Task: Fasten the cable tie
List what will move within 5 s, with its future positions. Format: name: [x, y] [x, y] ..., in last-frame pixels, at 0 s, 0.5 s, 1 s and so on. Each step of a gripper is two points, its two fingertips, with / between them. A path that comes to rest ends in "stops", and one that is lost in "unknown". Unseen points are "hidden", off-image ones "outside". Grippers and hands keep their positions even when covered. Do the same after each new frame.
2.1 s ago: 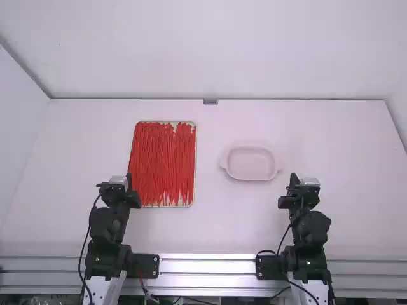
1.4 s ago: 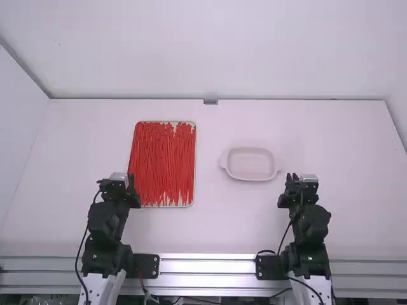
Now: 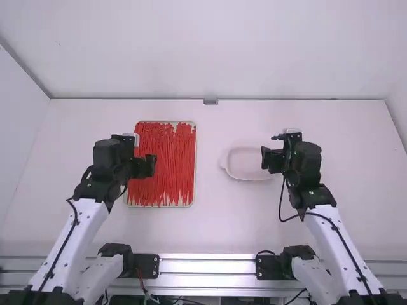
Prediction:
robot's left gripper: [133, 157]/[156, 157] [134, 154]/[159, 154] [132, 153]/[158, 151] [134, 145]/[158, 142] [140, 140]/[163, 137] [134, 139]/[155, 135] [141, 137]/[160, 134] [144, 142]/[162, 139] [147, 145]/[163, 141] stops

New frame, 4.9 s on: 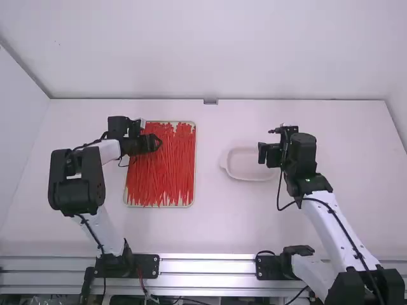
robot's left gripper: [147, 145]/[162, 142] [148, 144]/[162, 140] [150, 146]/[162, 143] [151, 146]/[161, 143] [151, 146]/[160, 144] [152, 148]/[160, 145] [151, 150]/[159, 147] [150, 150]/[158, 147] [150, 148]/[156, 146] [151, 147]/[154, 146] [152, 147]/[153, 147]

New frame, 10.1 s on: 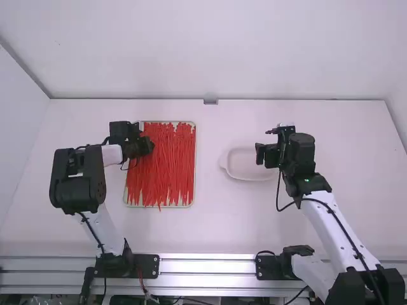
red cable tie: [151, 164] [151, 164] [151, 163] [150, 158] [152, 153] [156, 148] [162, 145] [175, 147] [188, 151] [195, 152] [201, 154]
robot's left gripper: [153, 145]/[154, 144] [154, 144]/[154, 144] [154, 140]/[154, 140] [150, 130]/[150, 130] [141, 114]/[141, 114] [139, 110]/[139, 110] [150, 110]/[150, 110] [167, 113]/[167, 113] [185, 121]/[185, 121] [184, 117]/[189, 133] [189, 121]/[188, 153]
robot's right gripper: [255, 145]/[282, 141] [255, 145]/[281, 141] [255, 145]/[281, 141] [255, 145]/[281, 141] [254, 145]/[281, 141] [238, 144]/[260, 134] [203, 164]/[211, 139] [191, 168]/[195, 141] [185, 165]/[185, 165] [194, 163]/[194, 163] [200, 161]/[200, 161]

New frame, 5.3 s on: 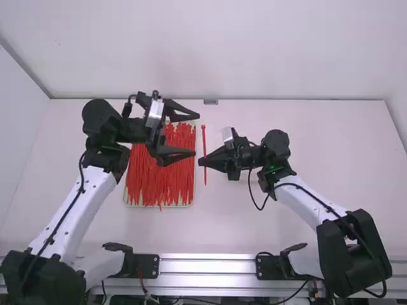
red cable tie: [205, 154] [202, 157] [201, 157] [201, 157] [202, 156] [201, 151] [193, 141] [200, 144] [209, 146] [212, 145] [209, 148]
robot's left gripper: [199, 117]/[195, 152] [201, 123]/[199, 139] [204, 129]/[203, 134] [204, 131]/[204, 131] [203, 129]/[203, 129] [203, 120]/[203, 120] [190, 107]/[190, 107] [195, 103]/[195, 103] [210, 107]/[210, 107] [209, 103]/[209, 103] [207, 110]/[207, 110]
robot's right gripper: [199, 162]/[199, 162] [196, 166]/[196, 166] [196, 166]/[196, 166] [196, 166]/[196, 166] [201, 175]/[199, 148] [209, 162]/[211, 135] [212, 175]/[209, 141] [214, 181]/[210, 153] [212, 177]/[211, 155] [213, 179]/[211, 159] [211, 184]/[209, 164]

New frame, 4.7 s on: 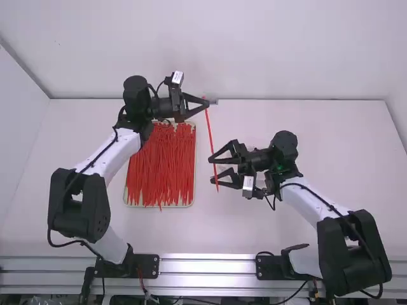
red cable tie: [212, 144] [207, 151] [208, 150] [208, 149] [208, 149] [207, 149] [207, 150] [206, 150] [206, 148] [204, 147] [203, 146]
robot's left gripper: [208, 103]/[208, 103] [205, 112]/[205, 112] [205, 112]/[205, 112] [205, 112]/[205, 112] [206, 112]/[206, 112] [206, 113]/[206, 113] [206, 113]/[206, 113] [206, 114]/[206, 114] [206, 116]/[206, 116] [207, 115]/[207, 115] [207, 113]/[207, 113]
robot's right gripper: [212, 181]/[210, 162] [211, 183]/[209, 165] [208, 180]/[207, 174] [207, 178]/[207, 178] [207, 178]/[207, 178] [207, 178]/[207, 178] [206, 178]/[206, 175] [205, 174]/[205, 174] [204, 164]/[204, 164] [199, 155]/[199, 155] [204, 137]/[204, 137]

